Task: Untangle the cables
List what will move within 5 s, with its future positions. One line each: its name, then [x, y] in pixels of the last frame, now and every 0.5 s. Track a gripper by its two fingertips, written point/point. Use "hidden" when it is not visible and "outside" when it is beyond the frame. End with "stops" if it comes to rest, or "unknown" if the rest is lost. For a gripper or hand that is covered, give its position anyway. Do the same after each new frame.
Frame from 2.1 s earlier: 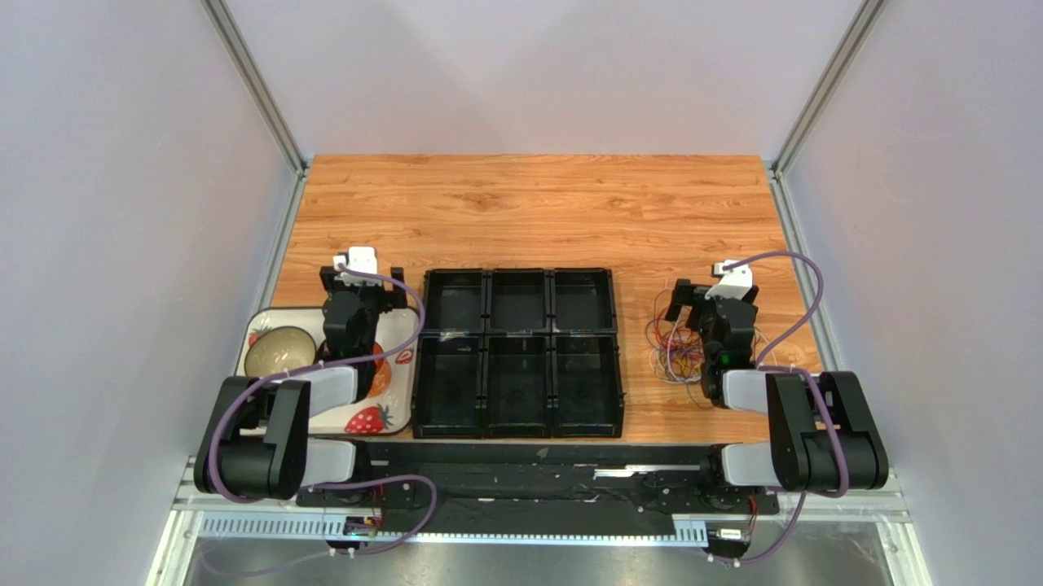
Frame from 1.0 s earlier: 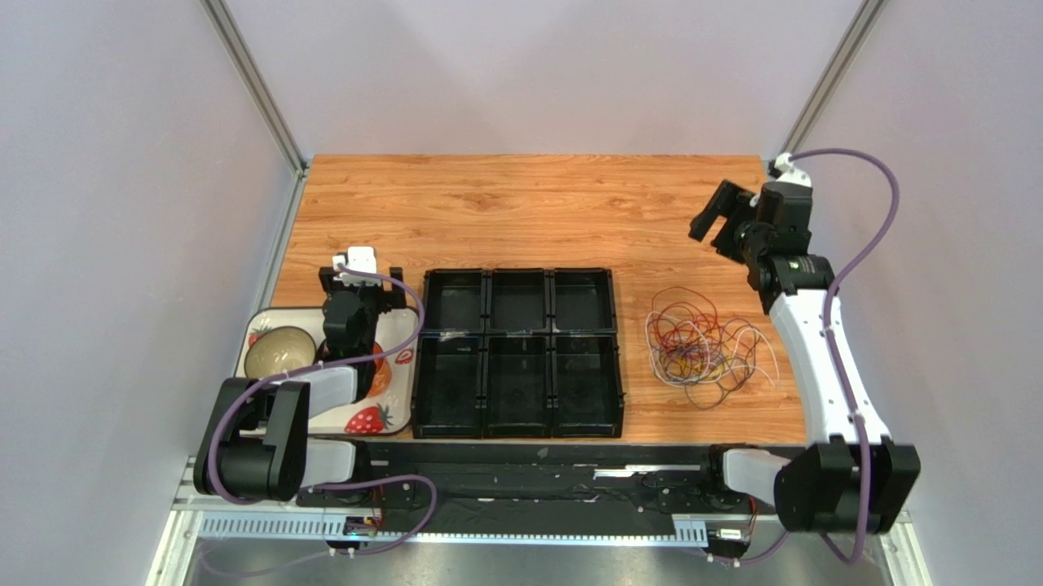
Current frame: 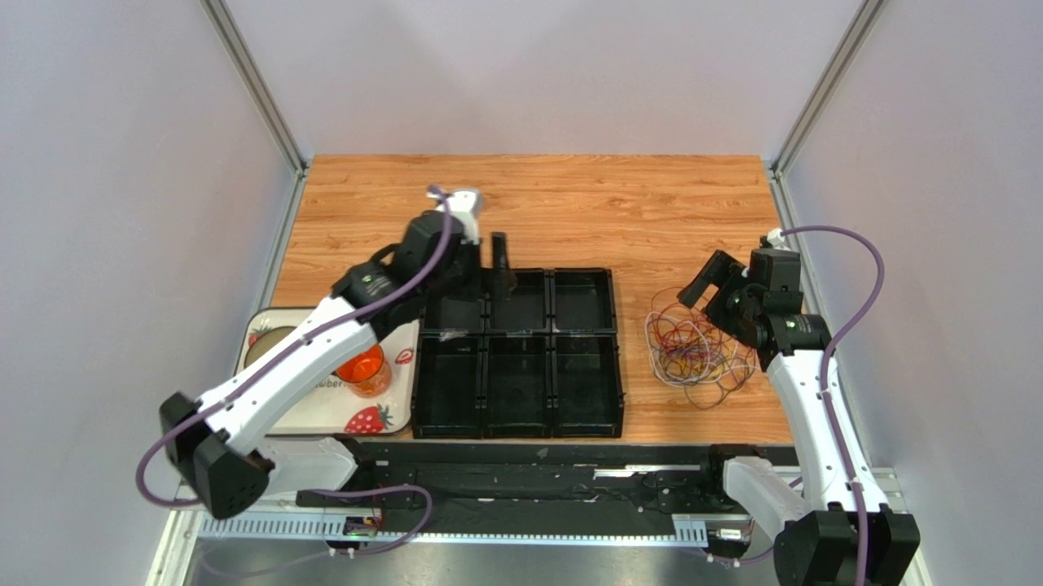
white cable: [681, 350] [681, 350] [681, 350] [681, 350] [680, 347] [660, 319] [625, 270] [589, 263] [584, 228] [599, 239] [589, 260]
robot's left gripper: [472, 277]/[514, 281] [618, 305]/[651, 323] [635, 329]/[661, 344] [642, 330]/[658, 339] [654, 331]/[654, 331] [682, 253]/[682, 253] [631, 165]/[631, 165] [590, 185]/[590, 185] [561, 165]/[561, 165] [600, 162]/[600, 162] [583, 182]/[583, 182]
robot's right gripper: [682, 295]/[719, 319] [717, 302]/[756, 333] [717, 314]/[754, 346] [712, 318]/[749, 349] [712, 318]/[749, 349] [692, 313]/[726, 341] [671, 317]/[703, 342] [661, 317]/[691, 340] stops

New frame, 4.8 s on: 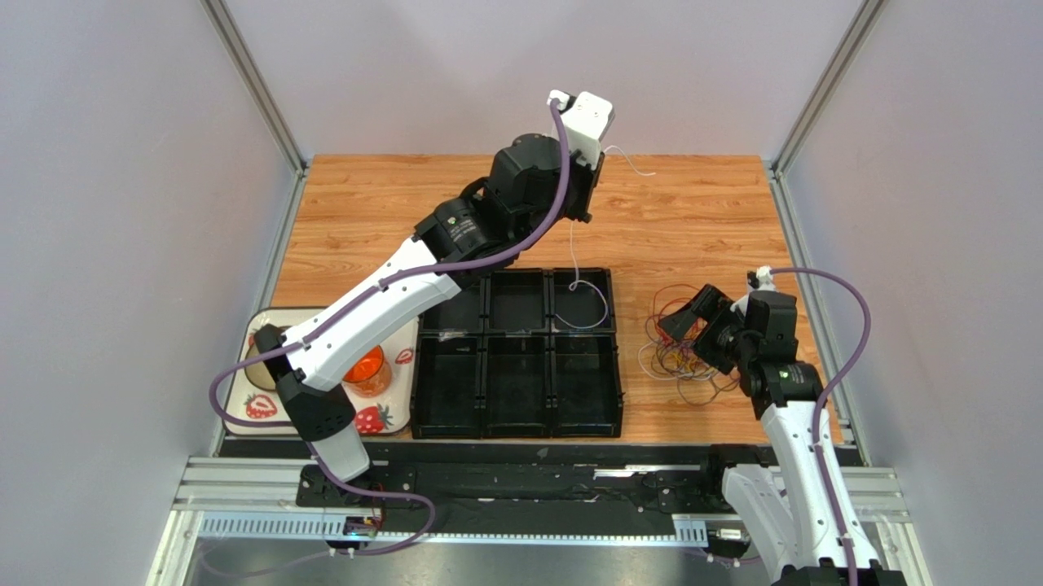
white cable: [590, 251] [587, 272] [580, 288] [575, 293] [581, 296] [581, 298] [578, 295] [574, 289] stops
thin black cable: [689, 348] [689, 348] [689, 348] [689, 348] [689, 348] [689, 348] [689, 348] [689, 348] [689, 348] [689, 348] [699, 278]
robot's left gripper: [593, 172]/[593, 172] [590, 199]/[590, 199] [589, 249]/[589, 249] [567, 264]/[567, 264] [595, 273]/[595, 273] [595, 280]/[595, 280] [578, 282]/[585, 284] [570, 254]/[599, 263] [577, 282]/[599, 291] [620, 338]/[642, 351] [608, 346]/[626, 355]
robot's right gripper: [661, 322]/[692, 344] [660, 326]/[690, 347] [659, 328]/[689, 349] [657, 331]/[688, 352] [657, 333]/[687, 355] [656, 335]/[686, 357] [656, 336]/[686, 357] [666, 329]/[697, 351] [677, 329]/[712, 351] [685, 341]/[713, 357] [698, 282]/[698, 282]

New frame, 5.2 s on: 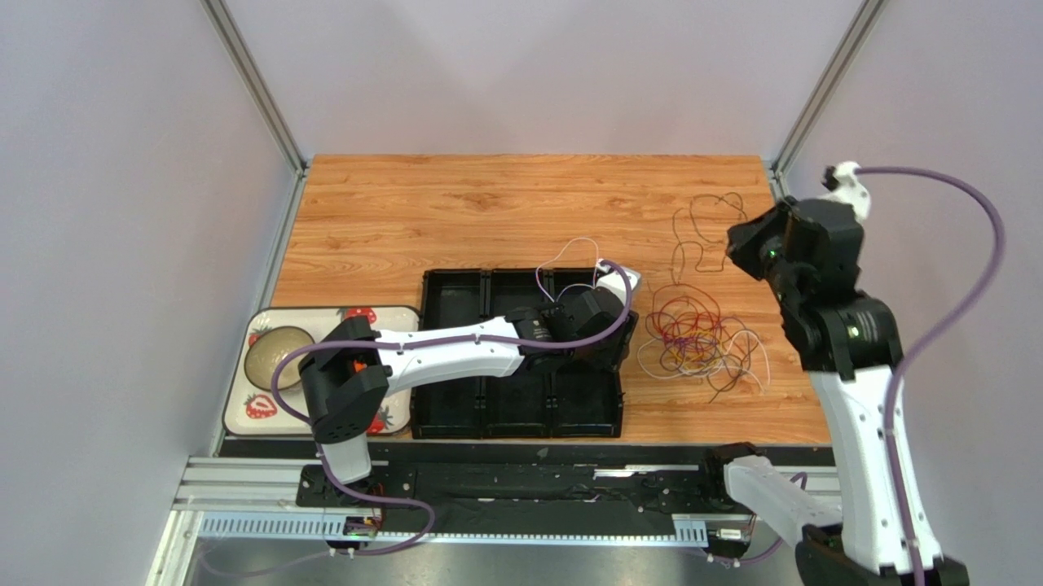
thin black cable: [704, 238] [685, 393] stops
thin black cable: [684, 347] [684, 347] [684, 347] [684, 347] [684, 347] [669, 350] [606, 350] [586, 376] stops
robot's left gripper: [609, 343]/[627, 352] [627, 346]/[645, 356] [636, 359]/[662, 375] [656, 360]/[680, 377] [673, 365]/[673, 365] [674, 336]/[674, 336] [626, 313]/[626, 313] [606, 364]/[606, 364] [602, 373]/[605, 374] [589, 352]/[606, 361] [629, 351]/[651, 365]
robot's right gripper: [734, 230]/[735, 231] [698, 319]/[741, 351] [706, 339]/[743, 377] [705, 335]/[742, 372] [706, 334]/[744, 371] [725, 298]/[762, 338] [701, 319]/[735, 357] [684, 321]/[717, 355] [683, 323]/[717, 356] [682, 328]/[716, 360] [704, 333]/[741, 369]

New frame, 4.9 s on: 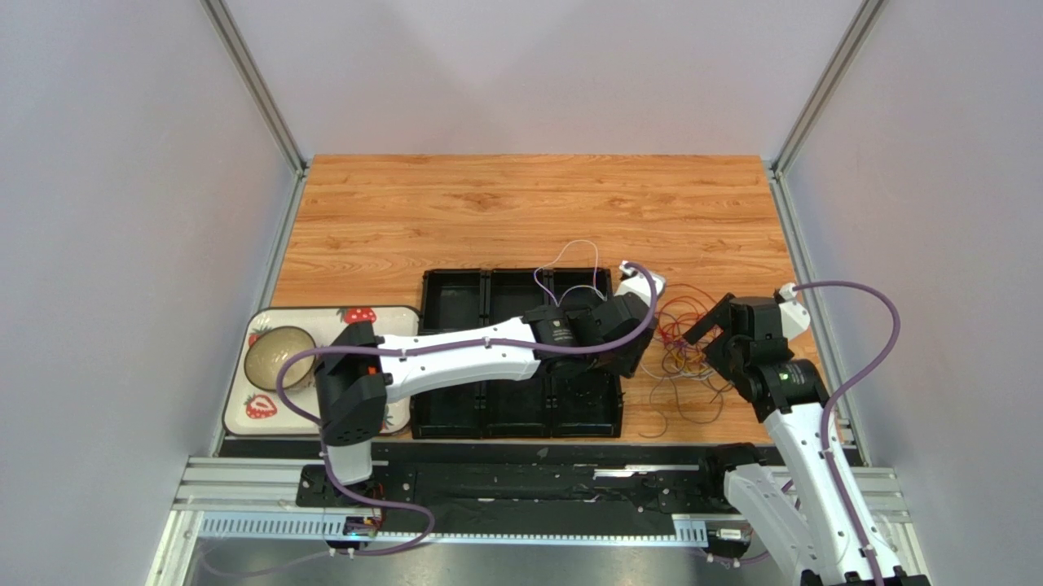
white cable: [701, 356] [701, 356] [701, 356] [696, 355] [723, 294] [725, 302] [705, 373] stops
red cable: [683, 322] [686, 324] [689, 325] [685, 324] [689, 302] [690, 291] stops
brown cable: [702, 355] [702, 355] [702, 355] [698, 351] [718, 299] [711, 304] [696, 332] stops
yellow cable: [693, 355] [693, 355] [693, 355] [691, 353] [720, 297] [728, 303] [721, 342] stops
robot's left gripper: [623, 349]/[639, 358] [685, 348]/[705, 374] [662, 329]/[680, 350] [653, 321]/[669, 337] [643, 321]/[657, 336] [642, 316]/[657, 330] [640, 318]/[656, 333] [667, 311]/[683, 323] [639, 313]/[654, 324] [649, 319]/[656, 325] [654, 324]/[654, 324]
robot's right gripper: [693, 333]/[730, 368] [750, 317]/[782, 361] [739, 332]/[766, 374] [718, 335]/[718, 335] [748, 224]/[748, 225] [718, 210]/[742, 240] [711, 280]/[747, 317] [718, 305]/[754, 341] [711, 305]/[747, 339] stops

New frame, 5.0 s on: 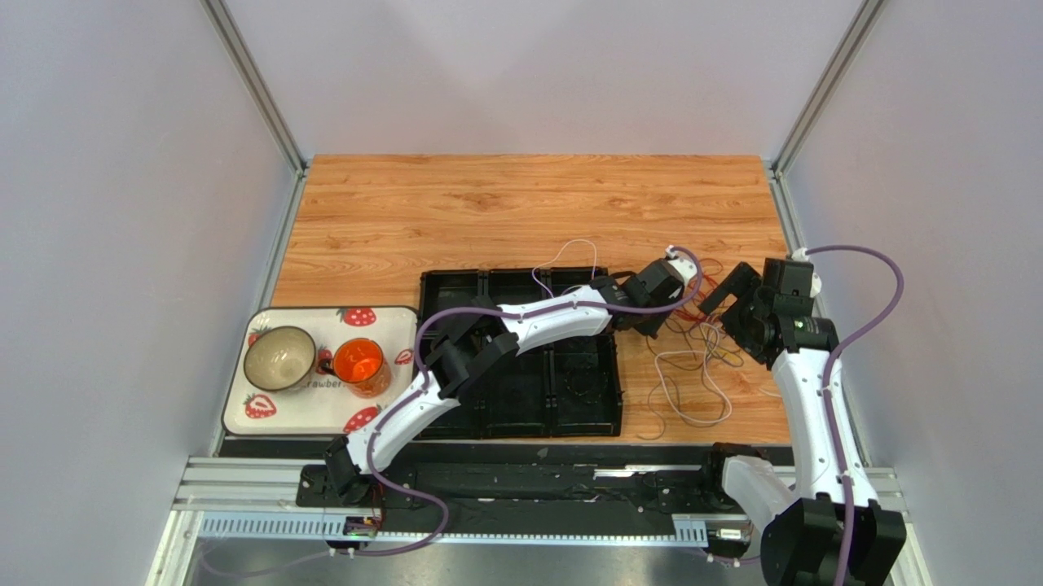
white cable: [699, 374] [692, 370] [669, 362] [664, 356] [665, 361] stops
red cable: [689, 291] [686, 290] [681, 291] [671, 291] [667, 291] stops
brown cable: [696, 335] [682, 323] [662, 310] [651, 305] [650, 307] [654, 292] [528, 226] [303, 258] [429, 265] [471, 245] [503, 266]
thin black cable: [684, 394] [683, 395] [675, 397] [669, 396] stops
yellow cable: [717, 345] [704, 358] [685, 388] [678, 367] [674, 366] [669, 361] stops
robot's left gripper: [654, 324]/[654, 324] [652, 281]/[652, 281] [630, 258]/[630, 258] [623, 258]/[623, 258] [629, 264]/[629, 264] [643, 253]/[643, 253] [510, 179]/[510, 179] [259, 158]/[259, 158] [360, 146]/[360, 146] [437, 166]/[437, 166] [458, 169]/[458, 169]
robot's right gripper: [703, 307]/[739, 339] [689, 320]/[721, 352] [675, 335]/[703, 368] [649, 329]/[675, 359] [629, 320]/[654, 349] [625, 320]/[644, 341] [630, 311]/[647, 327] [631, 312]/[648, 327] [627, 310]/[646, 326] stops

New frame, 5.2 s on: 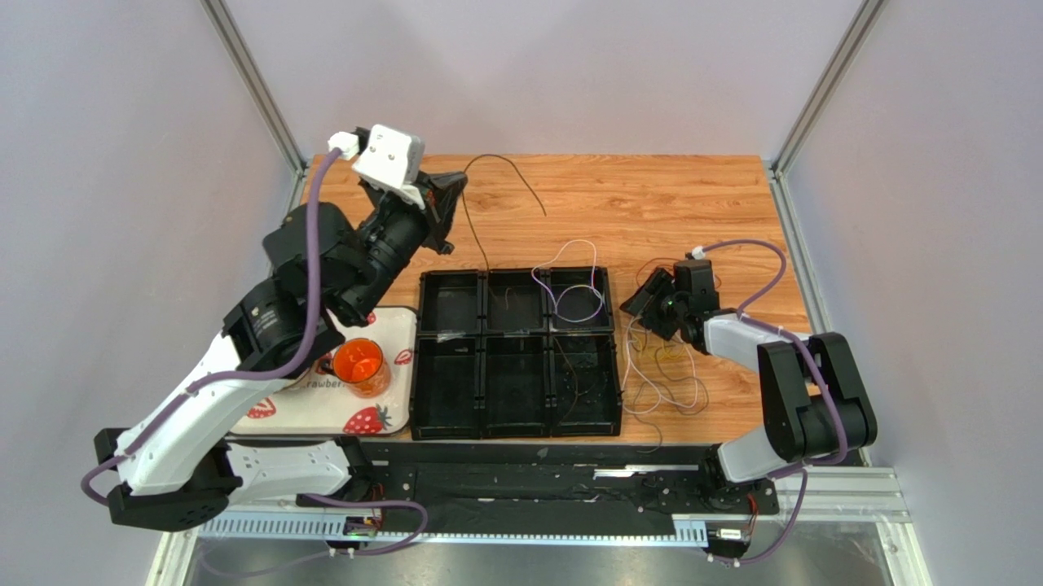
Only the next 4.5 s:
brown cable: [515, 273] [528, 301] [498, 213] [479, 235] [483, 266] [495, 280] [506, 306] [510, 342] [512, 362] [508, 373]
robot's left gripper: [464, 175]/[464, 175] [506, 228]/[506, 228] [450, 122]/[450, 122] [395, 94]/[395, 94] [426, 151]/[426, 151] [448, 171]/[448, 171] [477, 219]/[477, 219] [488, 300]/[488, 300] [500, 317]/[500, 317] [480, 336]/[480, 336]

